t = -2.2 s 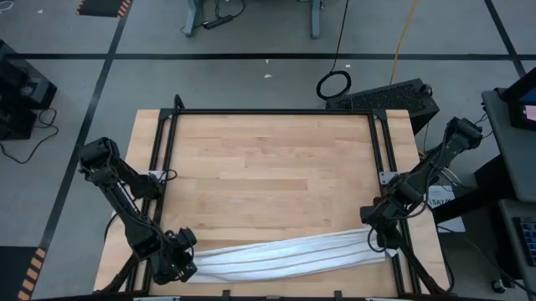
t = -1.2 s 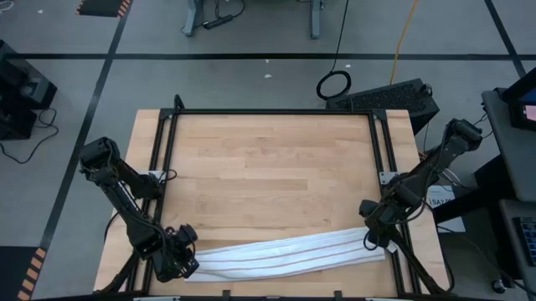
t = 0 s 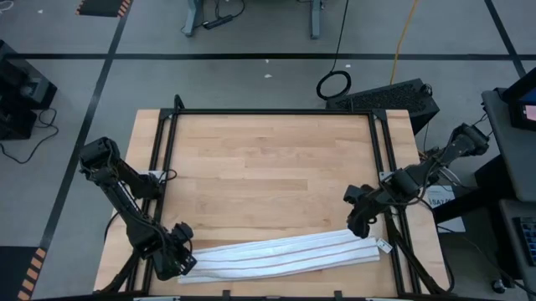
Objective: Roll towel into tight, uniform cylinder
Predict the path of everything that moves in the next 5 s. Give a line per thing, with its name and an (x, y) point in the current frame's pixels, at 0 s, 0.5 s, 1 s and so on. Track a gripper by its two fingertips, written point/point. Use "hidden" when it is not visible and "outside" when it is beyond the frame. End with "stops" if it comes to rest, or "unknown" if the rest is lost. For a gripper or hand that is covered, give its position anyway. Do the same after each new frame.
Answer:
robot's left gripper: (182, 252)/(187, 257) (177, 251)/(184, 258) (181, 251)/(189, 258) (195, 250)/(199, 259) (213, 253)/(213, 262) (214, 252)/(214, 259) (215, 256)/(216, 257) (201, 254)/(202, 255) (182, 250)/(187, 256) (176, 252)/(182, 256) (182, 254)/(182, 255)
robot's right gripper: (347, 222)/(348, 219) (340, 227)/(341, 224) (336, 222)/(336, 219) (335, 221)/(335, 218) (331, 217)/(332, 214) stops

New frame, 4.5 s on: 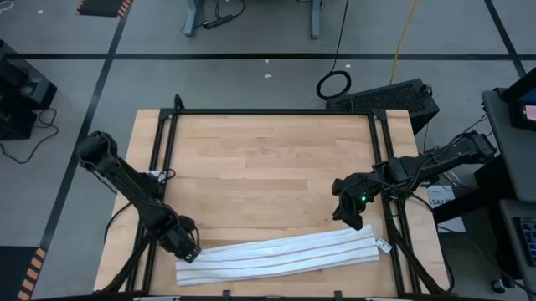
robot's left gripper: (176, 252)/(182, 256) (182, 254)/(182, 255) (177, 244)/(180, 246) (183, 243)/(191, 249) (227, 240)/(228, 249) (237, 238)/(239, 247) (232, 241)/(235, 250) (233, 237)/(236, 246) (233, 236)/(237, 245) stops
robot's right gripper: (333, 219)/(333, 216) (331, 216)/(331, 214) (330, 214)/(330, 212) (325, 216)/(325, 214) (297, 228)/(297, 226) (280, 249)/(279, 243) (273, 249)/(272, 242) (274, 249)/(273, 242) (274, 251)/(274, 248) (269, 249)/(269, 249) (271, 243)/(271, 242)

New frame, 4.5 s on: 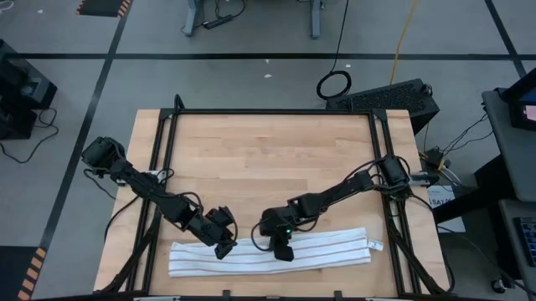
robot's left gripper: (233, 236)/(237, 245) (235, 234)/(238, 244) (237, 237)/(238, 247) (234, 242)/(234, 243) (249, 242)/(249, 245) (252, 229)/(252, 237) (251, 234)/(251, 242) (241, 244)/(241, 247) (238, 249)/(238, 249) (234, 250)/(234, 251) (234, 249)/(234, 249)
robot's right gripper: (269, 249)/(269, 249) (271, 243)/(271, 242) (270, 240)/(270, 240) (269, 237)/(269, 237) (268, 237)/(268, 236) (268, 236)/(268, 235) (267, 235)/(267, 235) (268, 235)/(268, 235) (269, 233)/(269, 231) (299, 231)/(298, 227) (306, 237)/(305, 234)

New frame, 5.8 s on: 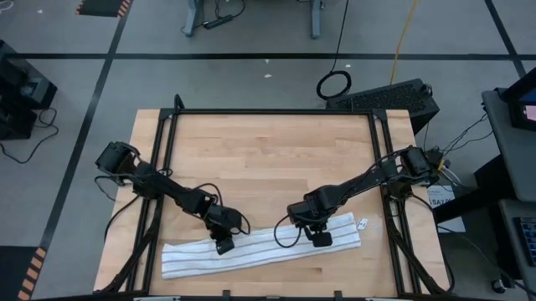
white striped towel: (261, 247) (261, 247) (261, 247) (264, 244) (266, 242) (269, 239) (273, 236) (277, 233) stops
robot's left gripper: (230, 249)/(230, 249) (223, 234)/(225, 238) (195, 251)/(198, 257) (190, 250)/(193, 256) (198, 252)/(200, 257) (205, 254)/(207, 260) (216, 251)/(218, 256) (238, 243)/(240, 249) (241, 250)/(243, 256) (235, 256)/(236, 260) (215, 265)/(215, 266)
robot's right gripper: (314, 228)/(314, 228) (315, 229)/(315, 228) (314, 228)/(314, 228) (318, 222)/(318, 222) (313, 220)/(313, 219) (318, 222)/(318, 222) (324, 215)/(324, 215) (305, 208)/(305, 208) (290, 203)/(290, 203) (293, 207)/(293, 207) (306, 213)/(306, 213)

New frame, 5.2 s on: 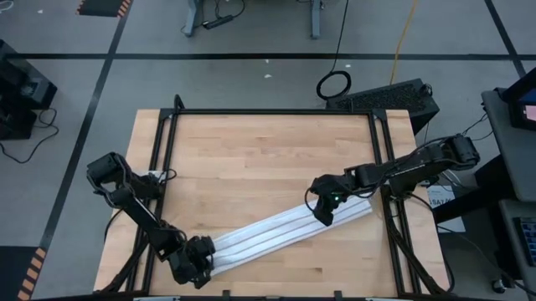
white striped towel: (278, 232) (273, 234) (269, 237) (262, 230) (258, 227) (256, 227) (253, 225) (252, 219) stops
robot's left gripper: (211, 269)/(211, 270) (208, 269)/(208, 270) (219, 255)/(220, 256) (235, 229)/(236, 230) (256, 199)/(256, 200) (260, 185)/(261, 186) (258, 186)/(258, 187) (251, 185)/(251, 186) (249, 196)/(249, 197) (247, 185)/(248, 186) (246, 156)/(248, 157)
robot's right gripper: (313, 213)/(313, 213) (335, 211)/(335, 211) (340, 204)/(340, 204) (321, 178)/(321, 178) (329, 170)/(329, 170) (328, 169)/(328, 169) (307, 151)/(307, 151) (290, 135)/(290, 135) (293, 179)/(293, 179) (300, 203)/(300, 203) (297, 166)/(297, 166)

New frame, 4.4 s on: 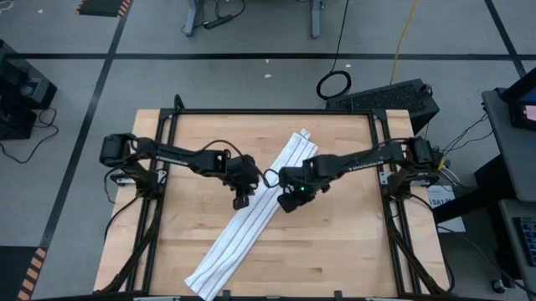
robot's left gripper: (253, 193)/(253, 194) (247, 157)/(248, 158) (247, 160)/(249, 161) (247, 163)/(250, 164) (247, 167)/(250, 169) (245, 168)/(248, 170) (245, 169)/(248, 170) (238, 179)/(241, 182) (238, 193)/(239, 196) (224, 195)/(228, 202) (210, 217)/(218, 226)
robot's right gripper: (296, 204)/(296, 204) (299, 174)/(299, 174) (294, 136)/(295, 136) (298, 137)/(302, 134) (298, 143)/(302, 139) (291, 140)/(292, 139) (280, 127)/(280, 126) (285, 132)/(290, 125) (283, 171)/(288, 166) (304, 190)/(310, 184) (284, 219)/(291, 215)

